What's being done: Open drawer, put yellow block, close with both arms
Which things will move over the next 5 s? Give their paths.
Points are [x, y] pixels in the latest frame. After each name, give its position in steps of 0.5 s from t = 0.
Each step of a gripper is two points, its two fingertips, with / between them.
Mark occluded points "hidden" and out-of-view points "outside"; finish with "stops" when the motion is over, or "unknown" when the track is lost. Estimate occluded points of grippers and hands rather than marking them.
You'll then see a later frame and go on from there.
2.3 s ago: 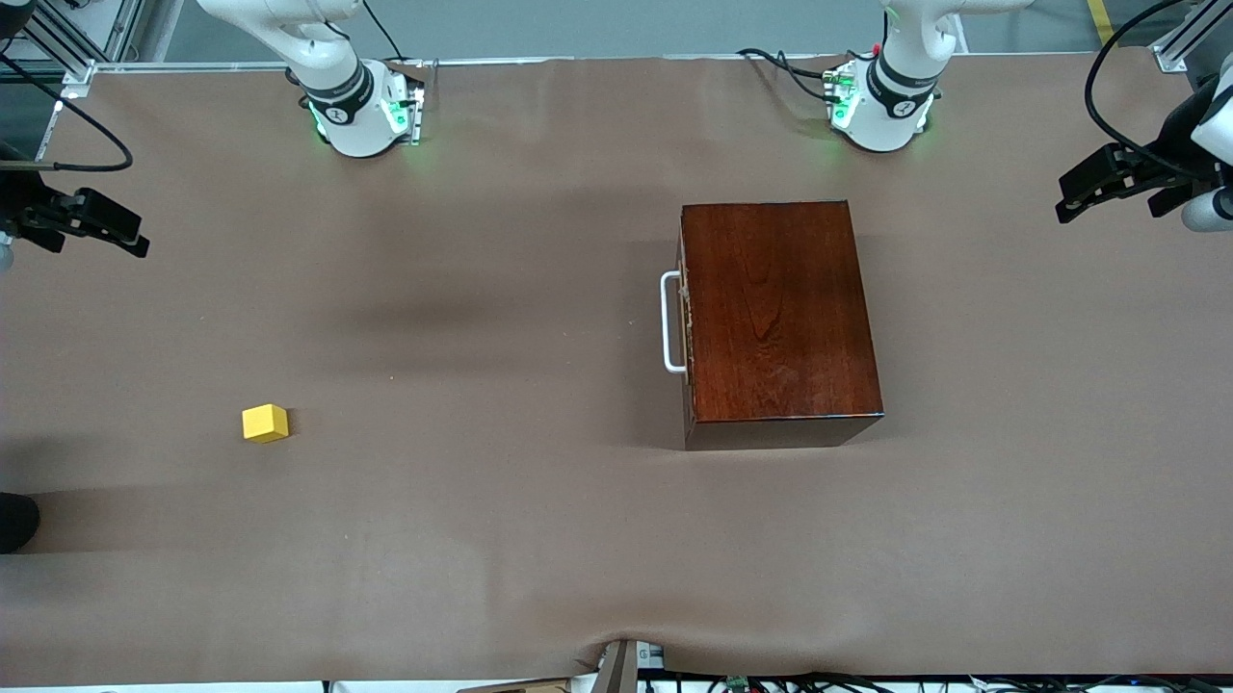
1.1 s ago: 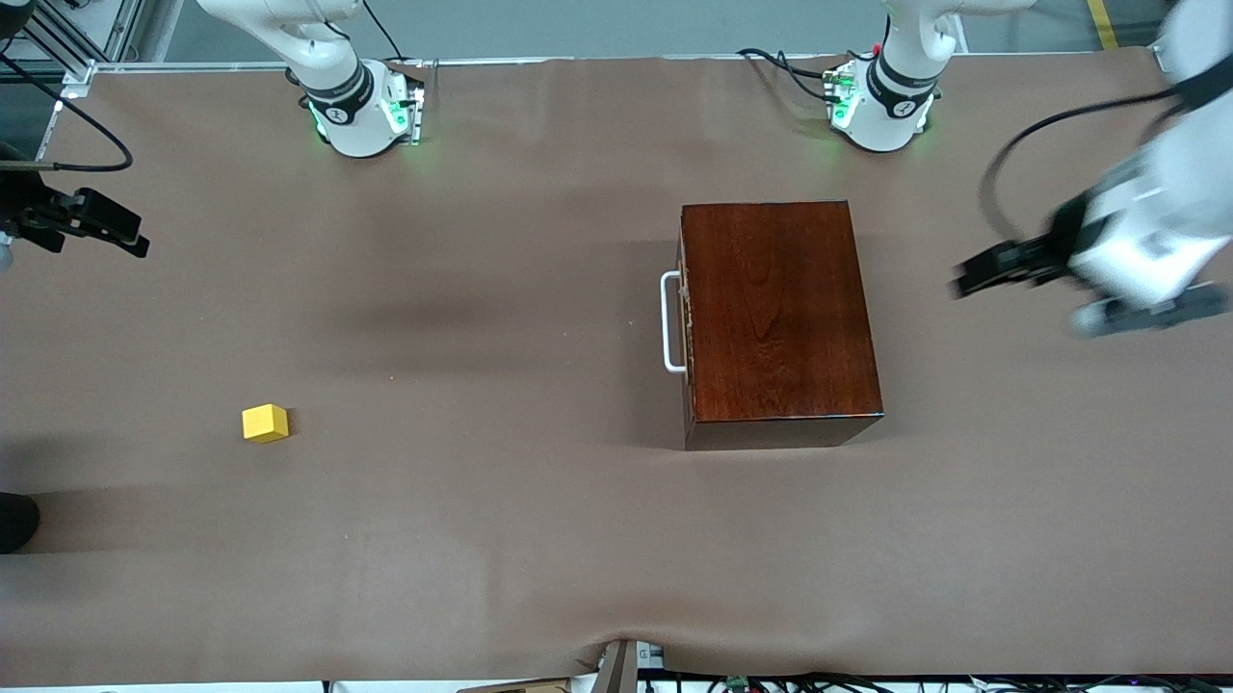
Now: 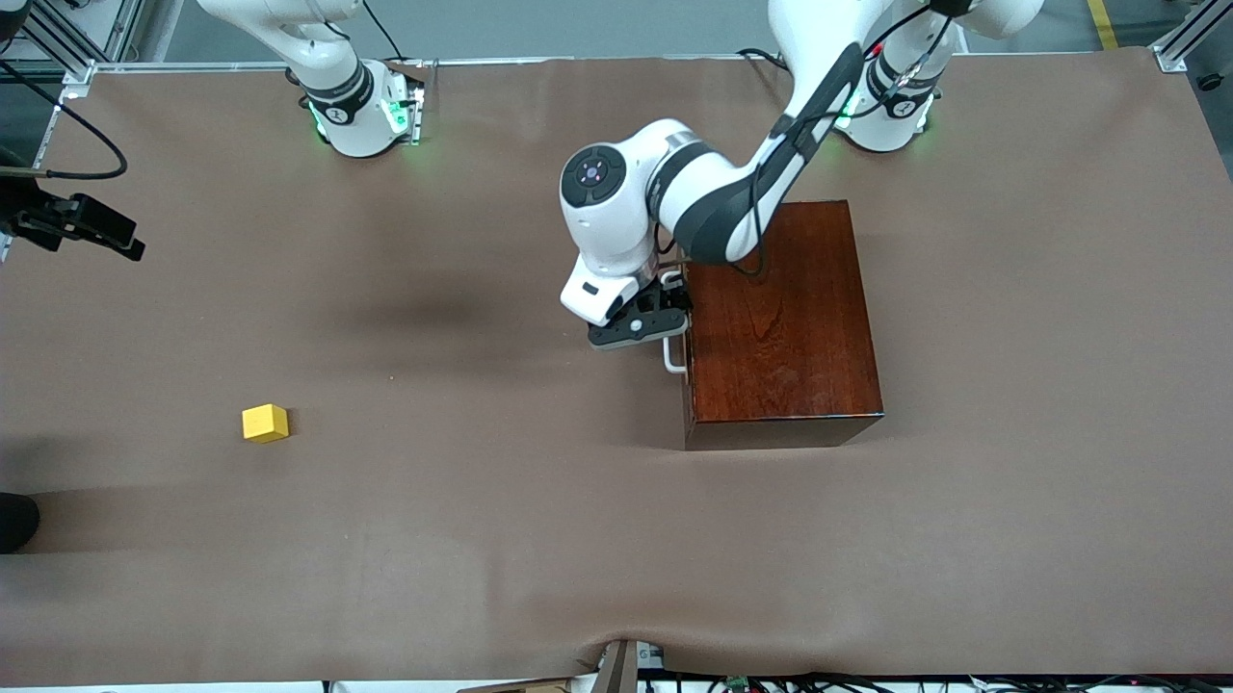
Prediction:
yellow block: [266, 422] [266, 422] [266, 422] [266, 422] [266, 422] [266, 422] [263, 423] [241, 409] [261, 345] [455, 313] [589, 329]
wooden drawer with white handle: [753, 323] [753, 323] [746, 324] [708, 326] [671, 328] [640, 329] stops
robot's left gripper: [617, 332]/[673, 320] [611, 332]/[666, 322] [617, 328]/[670, 320] [596, 324]/[649, 316] [545, 324]/[599, 321] [492, 315]/[547, 319] [518, 338]/[580, 335] [699, 424]/[761, 400] [840, 429]/[906, 404] [973, 360]/[1048, 346] [1037, 287]/[1116, 280]
robot's right gripper: [63, 245]/[138, 253] [52, 258]/[126, 270] [51, 289]/[123, 297] [69, 305]/[140, 306] [128, 349]/[192, 347] [213, 410]/[266, 406] [239, 420]/[282, 417] [225, 420]/[256, 417] [194, 327]/[235, 328] [457, 295]/[494, 305] [585, 322]/[620, 328]

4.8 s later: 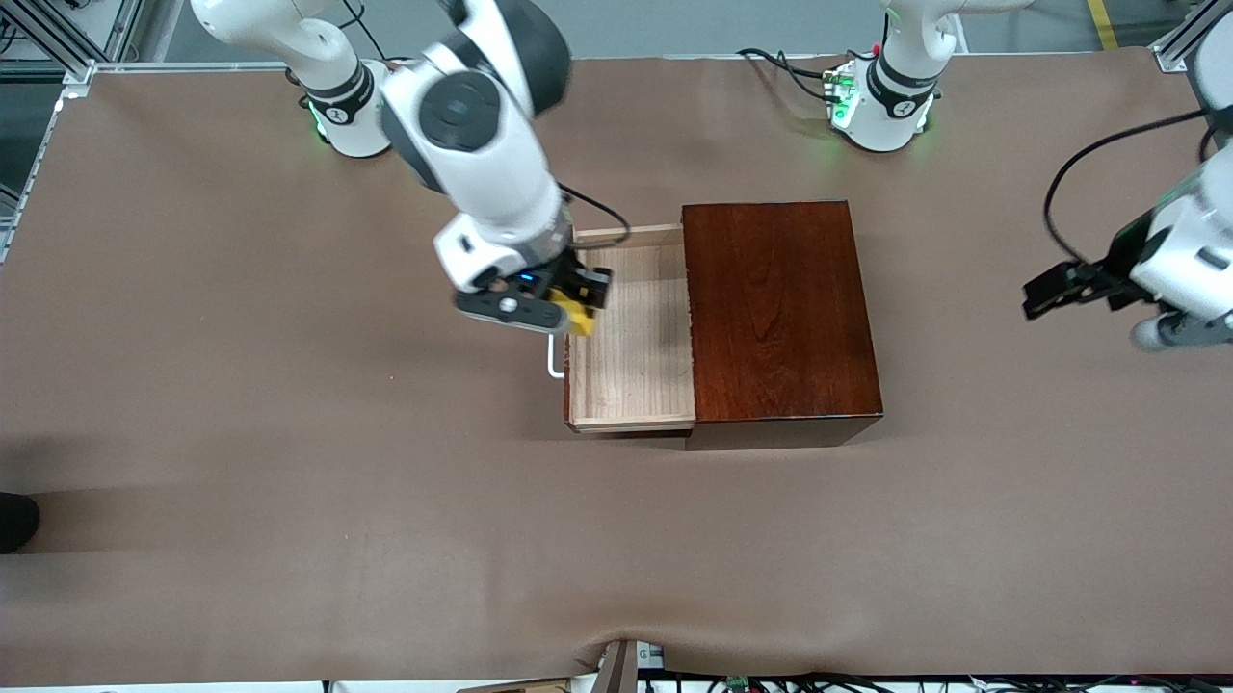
yellow block: [572, 312] [608, 349] [624, 364] [626, 364] [628, 364] [628, 364] [628, 364] [628, 364] [628, 364] hidden hidden
wooden drawer with white handle: [640, 329] [640, 329] [640, 329] [640, 329] [640, 329] [640, 329] [640, 329] [640, 329] [644, 329] [681, 328] [717, 326]
robot's left gripper: [1030, 313]/[1108, 304] [1050, 251]/[1133, 248] [1038, 242]/[1120, 242] [983, 269]/[1060, 262] [890, 314]/[955, 290] [718, 336]/[772, 301] [551, 338]/[582, 294] [544, 340]/[551, 290] [555, 348]/[558, 298] [561, 343]/[565, 293] [618, 351]/[619, 299]
robot's right gripper: [555, 304]/[592, 311] [595, 344]/[629, 348] [608, 361]/[640, 365] [609, 354]/[655, 359] [520, 329]/[583, 338] [249, 323]/[321, 326] [83, 281]/[158, 284] [68, 278]/[143, 283] stops

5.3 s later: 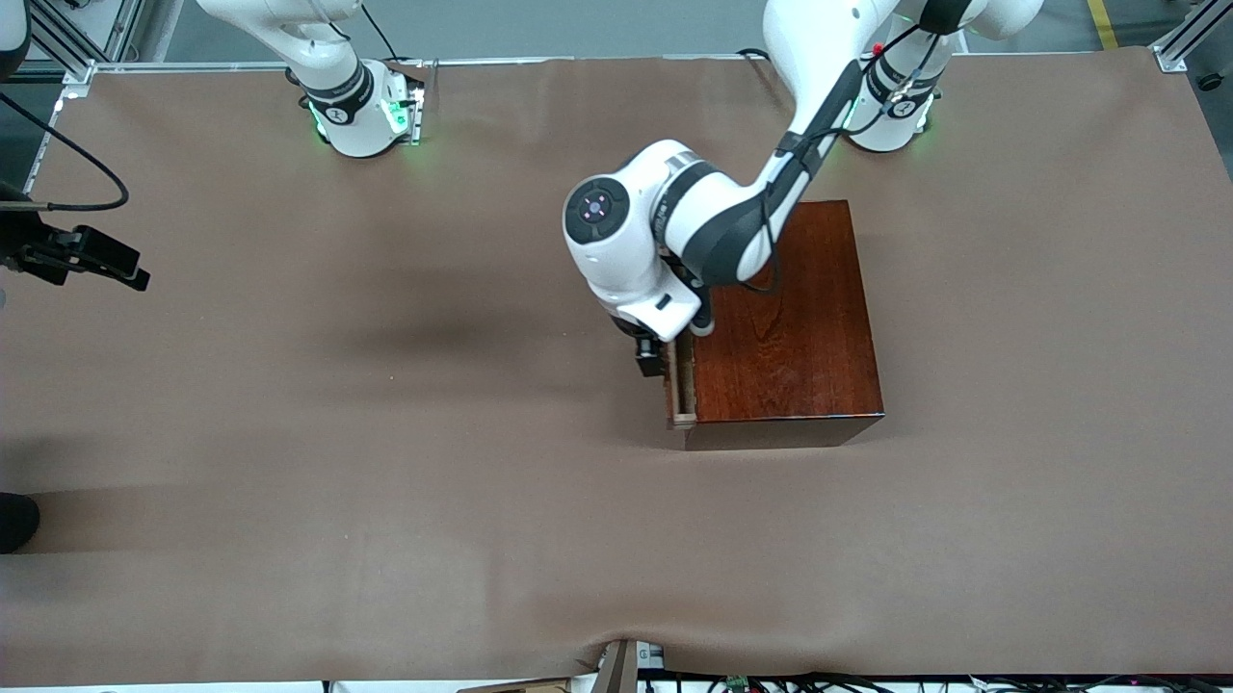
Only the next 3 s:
robot's left gripper: [656, 364]/[652, 311] [685, 372]/[677, 318] [691, 373]/[689, 316] [857, 426]/[860, 358] [1016, 398]/[1034, 332] [1057, 298]/[1114, 260] [1016, 251]/[1097, 246]

